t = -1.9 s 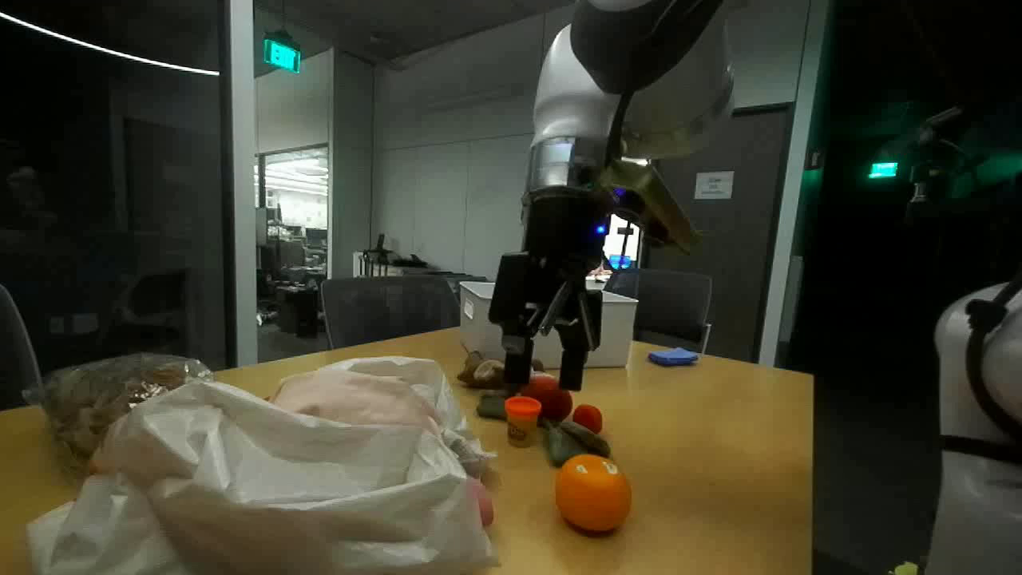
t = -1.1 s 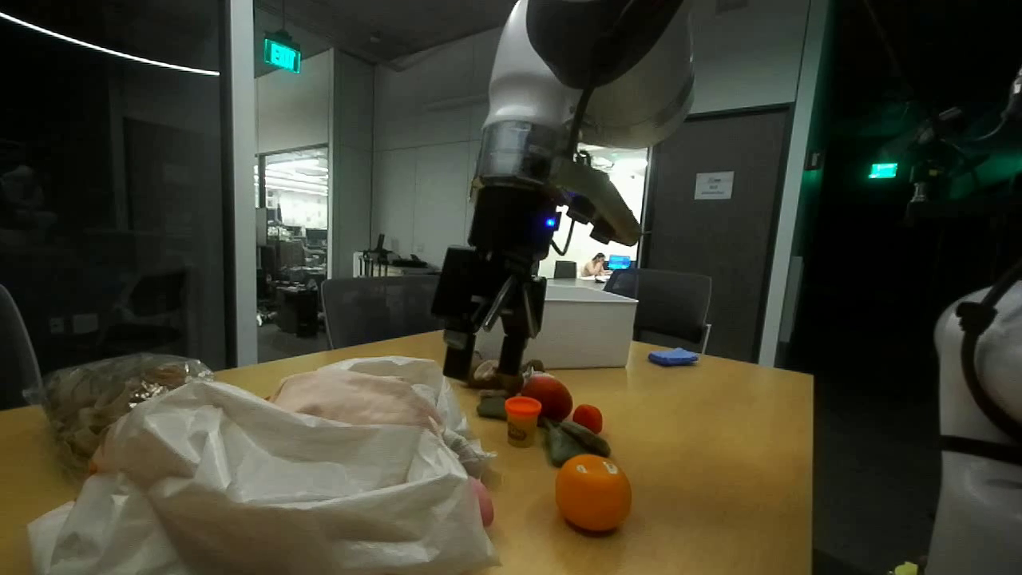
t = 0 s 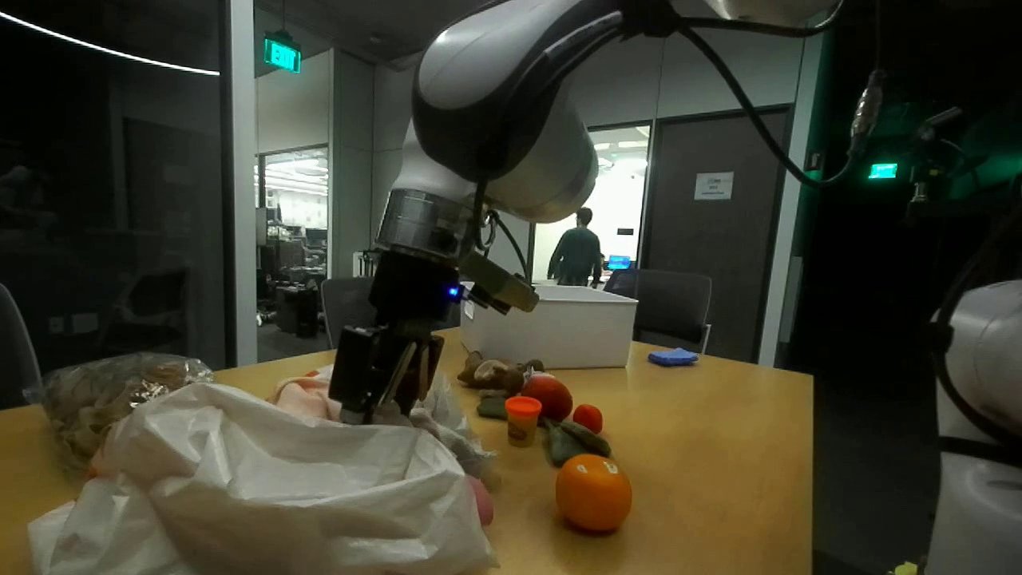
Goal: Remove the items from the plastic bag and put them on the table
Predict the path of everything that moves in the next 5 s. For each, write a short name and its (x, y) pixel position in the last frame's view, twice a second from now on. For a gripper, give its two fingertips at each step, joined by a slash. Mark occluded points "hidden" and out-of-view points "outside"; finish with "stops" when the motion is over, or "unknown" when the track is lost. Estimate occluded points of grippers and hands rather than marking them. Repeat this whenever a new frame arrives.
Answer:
peach cloth: (351, 415) (350, 415) (345, 371) (420, 293) (539, 249) (609, 260) (616, 319) (624, 378) (626, 398) stops
gripper: (393, 434)/(353, 452) (366, 441)/(353, 445) (367, 339)/(357, 338) (461, 226)/(454, 221) (572, 189)/(565, 183) (633, 208)/(625, 203) (634, 307)/(625, 305) (646, 324)/(610, 317) (600, 263)/(546, 247) (523, 287)/(462, 269) (464, 365)/(398, 357)

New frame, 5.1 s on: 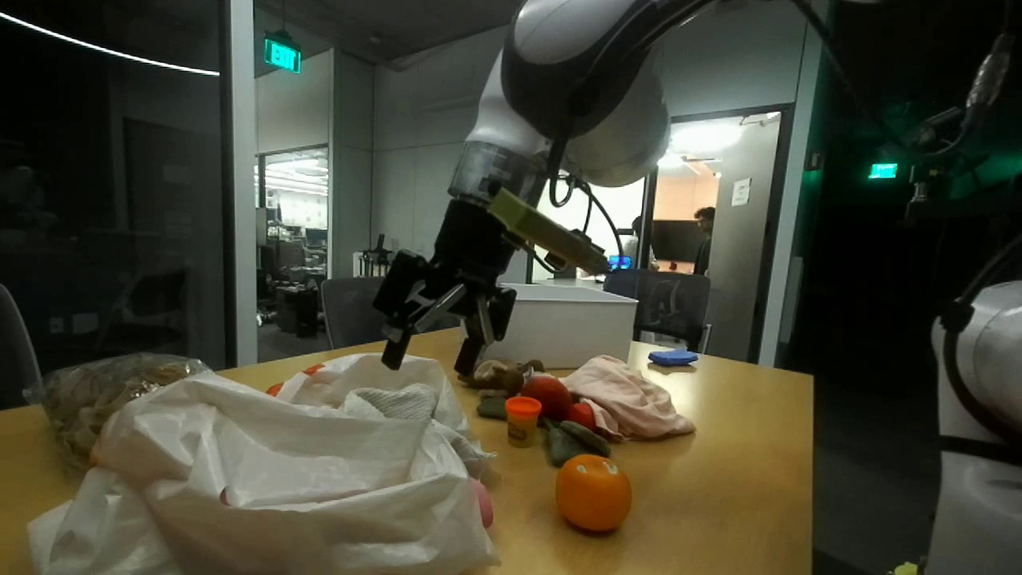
white towel: (388, 414) (388, 414) (388, 418) (389, 417) (391, 391) (408, 342) (425, 321) (446, 319) (511, 308) (585, 307) (615, 337)
pink cloth: (442, 500) (442, 500) (442, 500) (442, 500) (432, 495) (435, 479) (440, 468) (439, 468) hidden hidden hidden
white plastic bag: (275, 476) (275, 476) (275, 476) (275, 476) (296, 461) (337, 442) (357, 442) stops
gripper: (460, 373)/(394, 368) (449, 406)/(391, 421) (427, 425)/(376, 445) (407, 437)/(389, 446) (394, 400)/(386, 402) (429, 307)/(422, 307) (456, 281)/(450, 276) (476, 294)/(471, 289) (559, 249)/(553, 246) (637, 264)/(631, 262) (673, 257)/(667, 254)

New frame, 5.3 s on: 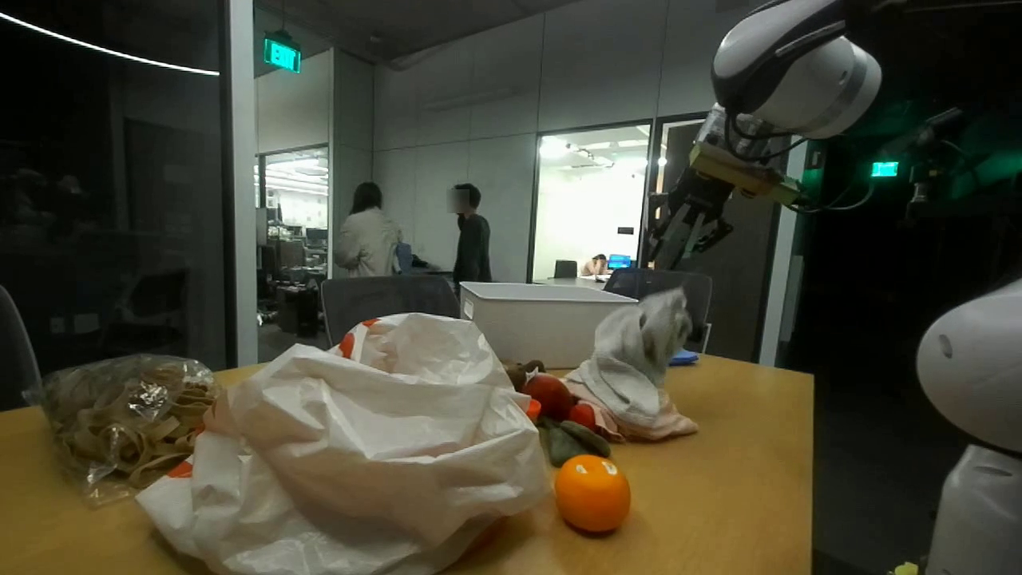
white towel: (631, 353) (637, 379) stops
pink cloth: hidden hidden hidden hidden hidden hidden hidden hidden hidden (460, 387) (453, 337)
gripper: (670, 267)/(652, 261) (610, 256)/(565, 240) (555, 328)/(500, 315) (562, 388)/(506, 386) (579, 422)/(524, 428) (563, 441)/(511, 457) (531, 444)/(477, 460) (509, 462)/(475, 472) (492, 465)/(487, 467) (482, 412)/(477, 413) (474, 300)/(469, 300)

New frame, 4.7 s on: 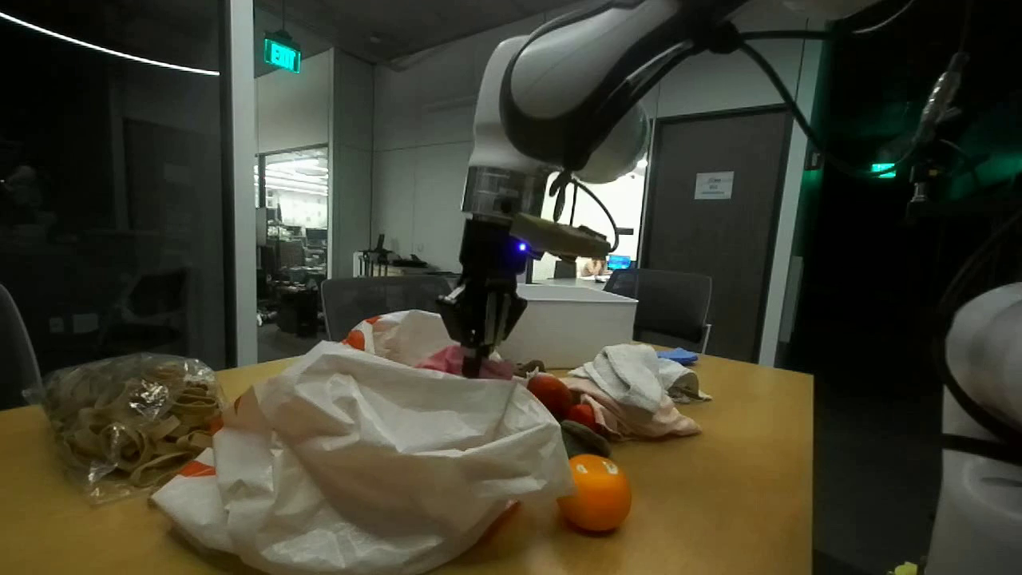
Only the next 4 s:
pink cloth: (460, 387) (468, 317) (547, 265) (609, 246) (624, 299) (603, 353) stops
white plastic bag: (367, 444) (376, 441) (394, 434) (406, 430) stops
gripper: (476, 375)/(472, 376) (484, 267)/(480, 266) (563, 193)/(560, 191) (634, 192)/(630, 190) (631, 250)/(627, 248) (612, 323)/(607, 321) (616, 331)/(598, 327) (648, 312)/(601, 312) (657, 268)/(602, 272)

